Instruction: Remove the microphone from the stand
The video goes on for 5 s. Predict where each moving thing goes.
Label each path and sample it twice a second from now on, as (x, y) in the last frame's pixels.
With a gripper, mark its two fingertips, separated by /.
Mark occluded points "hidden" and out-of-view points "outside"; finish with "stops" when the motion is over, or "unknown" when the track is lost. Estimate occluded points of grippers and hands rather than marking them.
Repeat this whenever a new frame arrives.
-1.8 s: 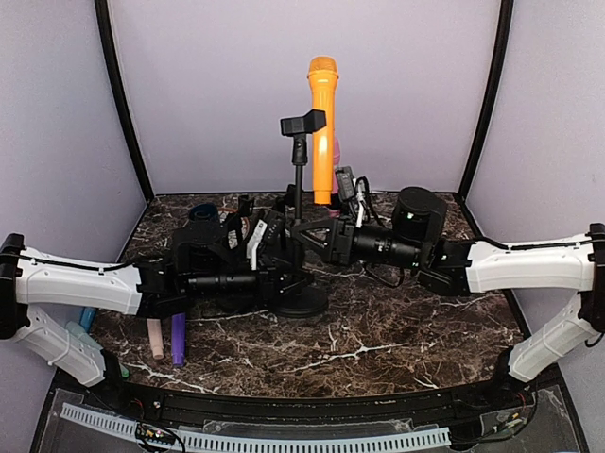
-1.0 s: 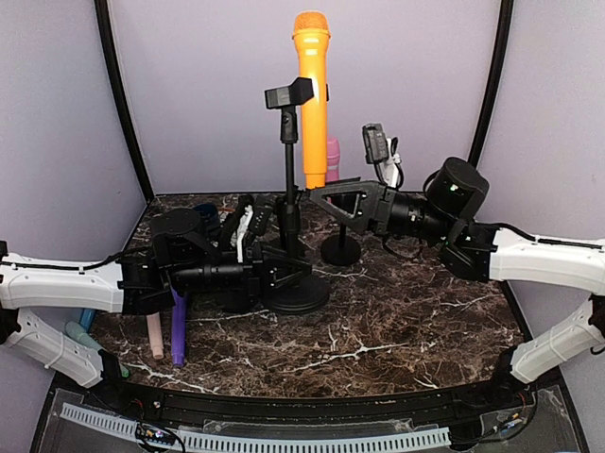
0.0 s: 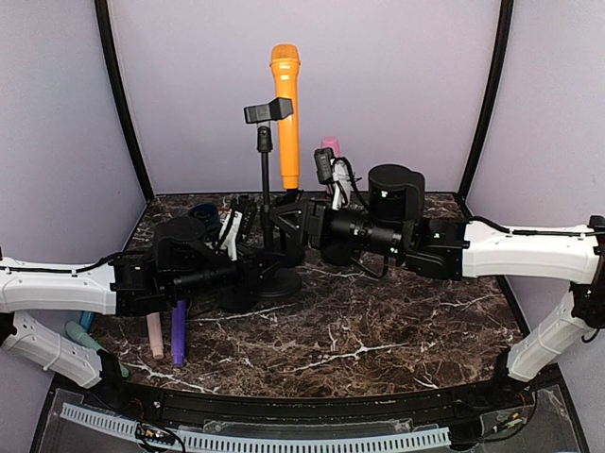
orange microphone: (287, 113) (289, 116) (291, 118) (292, 119) (305, 118) (301, 116) (287, 113) (257, 111) (257, 122) (262, 125) (275, 123)
black telescopic microphone stand: (269, 221) (271, 223) (273, 225) (274, 226) (284, 233) (284, 235) (280, 233) (267, 227) (267, 231) (269, 234) (275, 236)
robot's left gripper: (279, 255)/(284, 258) (281, 259)/(286, 262) (283, 260)/(288, 263) (286, 261)/(291, 264) (294, 266)/(298, 269) (303, 276)/(302, 280) (296, 272)/(296, 276) (282, 258)/(285, 262) (280, 262)/(283, 266) (282, 265)/(285, 269) (287, 269)/(289, 273)
robot's right gripper: (271, 215)/(286, 214) (261, 228)/(277, 225) (262, 226)/(273, 223) (263, 224)/(272, 222) (276, 226)/(282, 223) (283, 229)/(283, 226) (318, 199)/(316, 196) (308, 195)/(320, 195) (262, 221)/(276, 216) (255, 229)/(265, 226) (263, 229)/(267, 226)

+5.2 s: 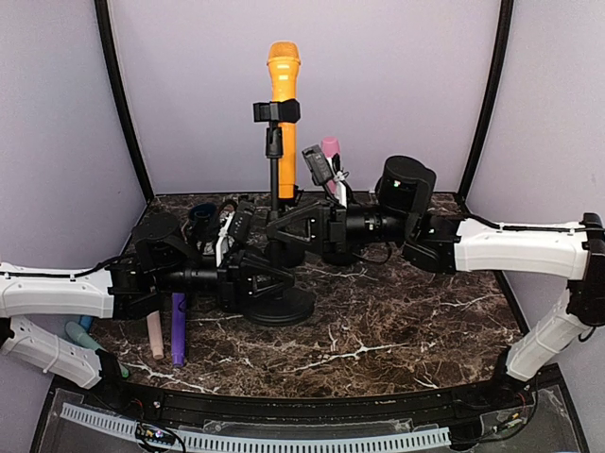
orange microphone: (285, 117) (233, 144) (262, 167) (289, 188) (300, 199) (311, 209) (322, 227) (319, 242) (309, 243) (307, 253) (300, 255)
black telescopic microphone stand: (277, 235) (254, 241) (266, 252) (270, 265) (279, 276) (288, 286) (302, 297) (310, 305) (285, 304) (285, 314) (284, 316)
robot's left gripper: (292, 273)/(292, 277) (275, 250)/(275, 255) (278, 268)/(281, 273) (279, 282)/(282, 287) (287, 299)/(289, 305) (296, 303)/(297, 309) (308, 305)/(310, 310) (300, 299)/(311, 318) (276, 283)/(294, 309) (272, 285)/(289, 310) (259, 273)/(275, 299)
robot's right gripper: (269, 230)/(269, 226) (313, 195)/(319, 187) (306, 179)/(328, 176) (302, 182)/(332, 180) (313, 173)/(327, 165) (312, 173)/(320, 168) (315, 197)/(329, 191) (304, 218)/(321, 211) (304, 223)/(322, 216) (302, 229)/(320, 222) (288, 240)/(316, 228)

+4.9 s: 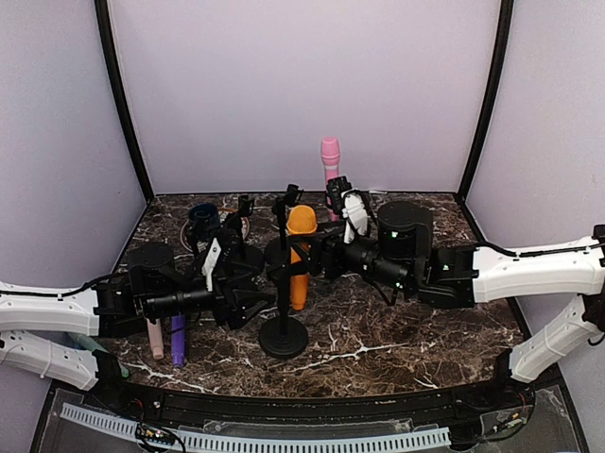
orange microphone: (301, 255) (293, 259) (293, 259) (296, 258) (297, 257) (300, 257) (315, 247) (339, 229) (339, 234) (339, 239) (339, 244)
black telescopic microphone stand: (284, 316) (283, 318) (283, 317) (283, 317) (282, 316) (282, 314) (280, 307) (281, 282) (278, 266) (277, 261) (278, 261)
robot's left gripper: (259, 271)/(275, 298) (258, 274)/(275, 300) (265, 268)/(283, 292) (264, 265)/(283, 289) (266, 264)/(285, 287) (272, 273)/(280, 284) (268, 269)/(277, 279) (267, 244)/(276, 252) (263, 228)/(272, 235) (265, 223)/(274, 231) (261, 222)/(277, 237)
robot's right gripper: (290, 239)/(317, 228) (272, 231)/(308, 215) (270, 235)/(296, 221) (276, 230)/(297, 219) (277, 228)/(297, 219) (279, 229)/(299, 221) (296, 218)/(317, 210) (330, 195)/(352, 191) (328, 199)/(349, 195) (326, 202)/(347, 198) (326, 207)/(346, 203)

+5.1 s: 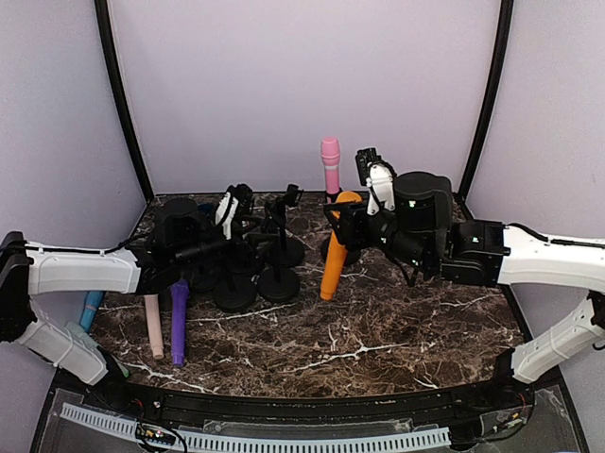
orange microphone: (338, 244) (334, 249) (319, 261) (297, 277) (290, 282) (287, 291) (248, 324) (208, 337) (193, 335) stops
robot's left gripper: (259, 220)/(277, 237) (251, 200)/(271, 220) (260, 218)/(271, 240) (295, 268)/(300, 287) (297, 266)/(300, 276) (296, 272)/(299, 280) (253, 322)/(260, 326) (204, 325)/(214, 324) (190, 324)/(201, 321) (181, 321)/(202, 316) (172, 285)/(196, 279)
robot's right gripper: (327, 208)/(347, 204) (329, 207)/(349, 204) (308, 223)/(324, 218) (279, 240)/(290, 233) (278, 241)/(289, 234) (277, 233)/(298, 223) (312, 213)/(339, 212) (332, 208)/(361, 211) (342, 207)/(371, 212) (344, 208)/(372, 213) (351, 208)/(383, 212)

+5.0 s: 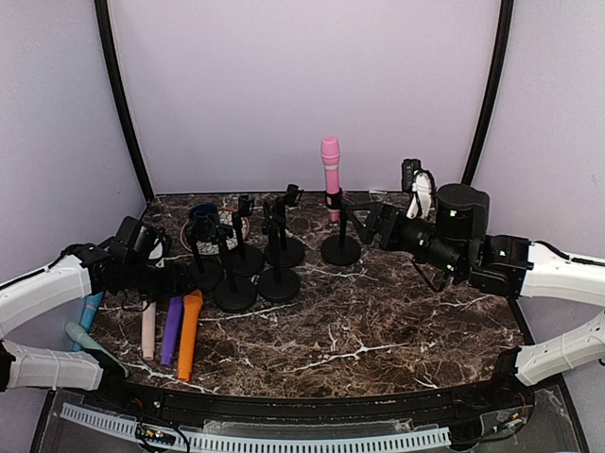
pink microphone: (332, 177) (332, 177) (332, 177) (332, 177) (342, 181) (352, 200) (331, 224) (330, 210) stops
short black microphone stand: (340, 237) (340, 237) (340, 237) (340, 237) (345, 243) (350, 270) (319, 302) (311, 297) (311, 295) (311, 295) (313, 301)
robot's left gripper: (173, 290)/(197, 284) (137, 240)/(164, 232) (136, 234)/(163, 231) (136, 231)/(162, 230) (138, 227)/(163, 227) (175, 219)/(193, 225) (249, 265)/(260, 282) (286, 275)/(303, 293) (309, 274)/(324, 293) (315, 281)/(323, 292) (318, 291)/(321, 295)
robot's right gripper: (349, 208)/(381, 213) (365, 183)/(401, 184) (326, 154)/(358, 148) (314, 159)/(333, 153) (327, 161)/(341, 156) (335, 183)/(349, 176) (317, 201)/(328, 194) (320, 181)/(329, 176) (321, 177)/(330, 172) (321, 176)/(331, 171) (321, 168)/(337, 165)

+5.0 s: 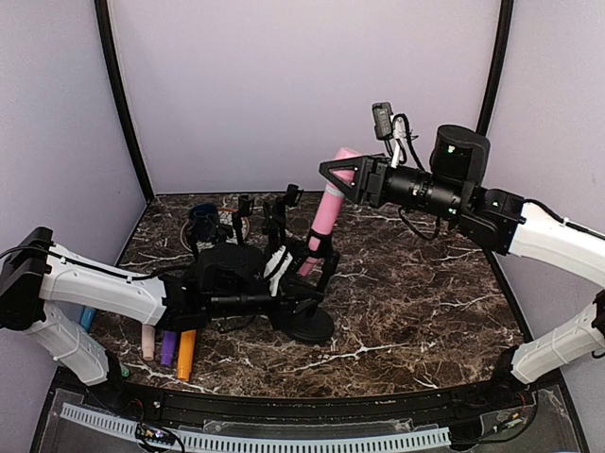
pink microphone: (328, 210) (322, 223) (320, 217) (318, 216) (314, 215) (314, 217) (314, 222) (316, 220) (317, 219) (312, 217) (316, 215)
short black microphone stand: (313, 301) (306, 309) (306, 304) (306, 305) (302, 305) (300, 306) (301, 311) (300, 310) stops
robot's left gripper: (318, 291)/(321, 295) (312, 299)/(315, 303) (312, 296)/(316, 300) (311, 296)/(315, 300) (306, 300)/(309, 304) (303, 296)/(307, 299) (306, 306)/(309, 309) (307, 302)/(309, 306) (301, 298)/(304, 302) (300, 304)/(303, 308) (301, 304)/(304, 308)
robot's right gripper: (321, 168)/(337, 165) (307, 177)/(329, 176) (303, 201)/(319, 200) (306, 205)/(315, 203) (300, 207)/(307, 204) (307, 202)/(319, 204) (306, 209)/(315, 209) (312, 203)/(320, 203) (312, 203)/(323, 205) (304, 205)/(314, 206) (309, 202)/(318, 202)

